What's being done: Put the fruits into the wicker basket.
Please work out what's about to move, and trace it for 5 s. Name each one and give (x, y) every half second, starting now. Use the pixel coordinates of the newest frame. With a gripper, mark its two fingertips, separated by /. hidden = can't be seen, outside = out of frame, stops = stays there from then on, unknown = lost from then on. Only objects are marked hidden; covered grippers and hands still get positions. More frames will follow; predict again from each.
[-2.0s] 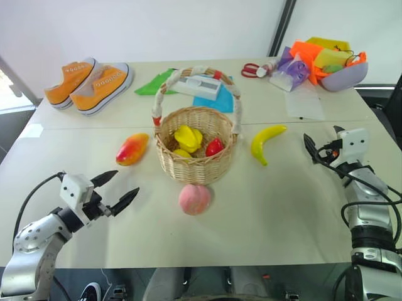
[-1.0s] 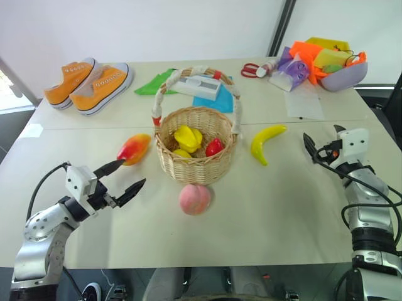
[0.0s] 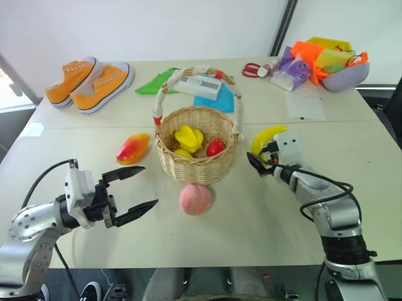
yellow banana: (263, 140) (268, 137) (293, 112) (279, 95) (244, 107) (209, 119) (189, 131) (187, 141) stops
small red-yellow apple: (215, 148) (215, 148) (215, 148) (215, 148) (216, 148) (218, 149) (220, 147) (218, 142) (215, 141) stops
left gripper: (145, 168)/(159, 199) (147, 167)/(160, 198) (141, 162)/(156, 190) (132, 158)/(148, 182) (129, 156)/(147, 179) (127, 153)/(146, 177) (127, 156)/(146, 178) (131, 172)/(144, 199) (134, 177)/(145, 206) (139, 188)/(149, 220) (142, 191)/(151, 224)
right gripper: (246, 152)/(268, 144) (256, 153)/(268, 147) (278, 138)/(291, 133) (264, 129)/(281, 122) (236, 134)/(250, 126) (208, 140)/(219, 130) (196, 144)/(207, 127) (211, 197)/(213, 168) (200, 212)/(197, 180) (194, 216)/(189, 185) (190, 208)/(188, 186)

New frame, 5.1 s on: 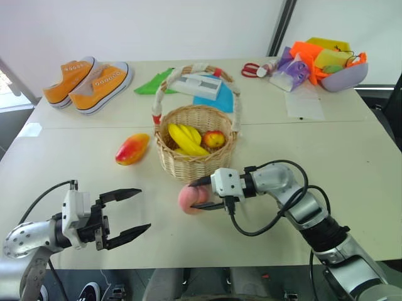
pink peach: (193, 198) (200, 199) (184, 143) (180, 135) (193, 140) (188, 139) (188, 139) (189, 139) (193, 137) (204, 128) (213, 126)
red-orange mango: (132, 149) (132, 149) (132, 149) (133, 149) (137, 148) (138, 147) (136, 147) (129, 147) (165, 131) (201, 110) (197, 119)
small red-yellow apple: (214, 139) (214, 139) (214, 139) (214, 139) (217, 139) (217, 139) (217, 139) (218, 139) (220, 140) (219, 141) (219, 145)
left gripper: (142, 191)/(151, 224) (143, 185)/(154, 217) (133, 161)/(149, 187) (124, 153)/(143, 174) (103, 130)/(129, 142) (127, 134)/(149, 142) (127, 142)/(147, 149) (120, 141)/(142, 150) (152, 124)/(177, 137) (188, 105)/(213, 113) (186, 112)/(210, 124)
right gripper: (190, 206)/(188, 186) (197, 204)/(197, 183) (183, 145)/(191, 120) (189, 149)/(198, 117) (222, 200)/(223, 162) (228, 196)/(231, 158) (228, 185)/(234, 148) (229, 171)/(236, 137) (232, 166)/(240, 133) stops

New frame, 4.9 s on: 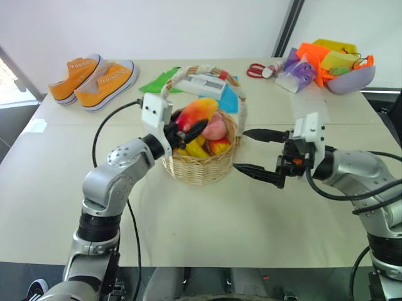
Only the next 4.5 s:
yellow banana: (188, 142) (190, 141) (189, 138) (188, 136) (185, 137) (186, 136) (262, 124) (319, 130) (321, 129) (322, 129)
pink peach: (212, 126) (214, 125) (214, 125) (214, 125) (211, 125) (212, 125) (293, 121) (355, 135) (354, 139) (355, 140)
red-orange mango: (196, 116) (201, 128) (209, 140) (213, 148) (210, 148) (212, 147) (286, 139) (338, 150) stops
wicker basket: (200, 136) (201, 136) (201, 136) (200, 136) (197, 136) (198, 135) (281, 126) (333, 135) stops
small red-yellow apple: (219, 145) (220, 145) (221, 145) (221, 145) (217, 145) (218, 144) (295, 140) (352, 153) hidden hidden
yellow starfruit: (193, 136) hidden hidden (194, 134) (191, 134) (192, 134) (268, 127) (327, 134) stops
yellow lemon: (181, 154) (182, 154) (182, 154) (181, 154) (178, 154) (180, 154) (253, 140) (307, 147) (309, 145) (310, 145)
left gripper: (185, 110)/(208, 119) (172, 118)/(196, 132) (121, 129)/(145, 138) (89, 137)/(113, 141) (116, 148)/(134, 165) (128, 152)/(144, 175) (165, 139)/(176, 163) (188, 138)/(195, 162) (180, 135)/(190, 156) (167, 134)/(181, 150)
right gripper: (232, 165)/(242, 133) (237, 166)/(246, 136) (244, 171)/(255, 143) (251, 173)/(262, 148) (229, 124)/(247, 106) (229, 118)/(241, 113) (318, 114)/(327, 112) (380, 133)/(389, 132) (342, 133)/(382, 122) (273, 139)/(315, 122)

